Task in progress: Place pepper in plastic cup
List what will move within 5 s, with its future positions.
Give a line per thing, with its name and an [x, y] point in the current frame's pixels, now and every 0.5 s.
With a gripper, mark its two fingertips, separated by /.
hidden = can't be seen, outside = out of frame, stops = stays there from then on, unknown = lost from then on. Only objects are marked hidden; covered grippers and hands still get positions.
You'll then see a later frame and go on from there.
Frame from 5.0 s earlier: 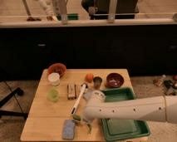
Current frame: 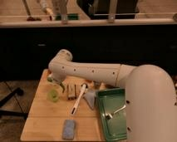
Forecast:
green pepper: [57, 83] [56, 83] [56, 83] [56, 83] [55, 84] [55, 84] [55, 84] [54, 84] [54, 84] [54, 84] [53, 83]
robot's right gripper: [56, 84]/[57, 83] [55, 83]/[56, 83] [55, 83]/[55, 82] [55, 83]/[55, 82] [54, 83]/[55, 82] [54, 84]/[55, 83] [54, 84]/[54, 83] [54, 84]/[54, 83] stops

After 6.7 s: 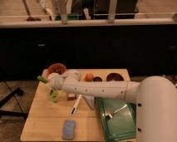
green pepper: [46, 83] [47, 84] [48, 85] [48, 85] [49, 85] stops
robot's right gripper: [45, 84]/[46, 83] [46, 85]/[47, 84] [46, 85]/[47, 84] [46, 86]/[47, 85] [47, 86]/[48, 85] [48, 85]/[49, 84] [48, 85]/[49, 84] [48, 85]/[49, 84] [48, 85]/[49, 84] [48, 85]/[49, 84] [46, 90]/[52, 80]

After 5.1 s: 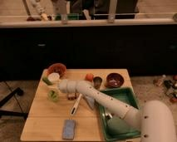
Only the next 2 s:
green pepper: [50, 85] [49, 91] stops

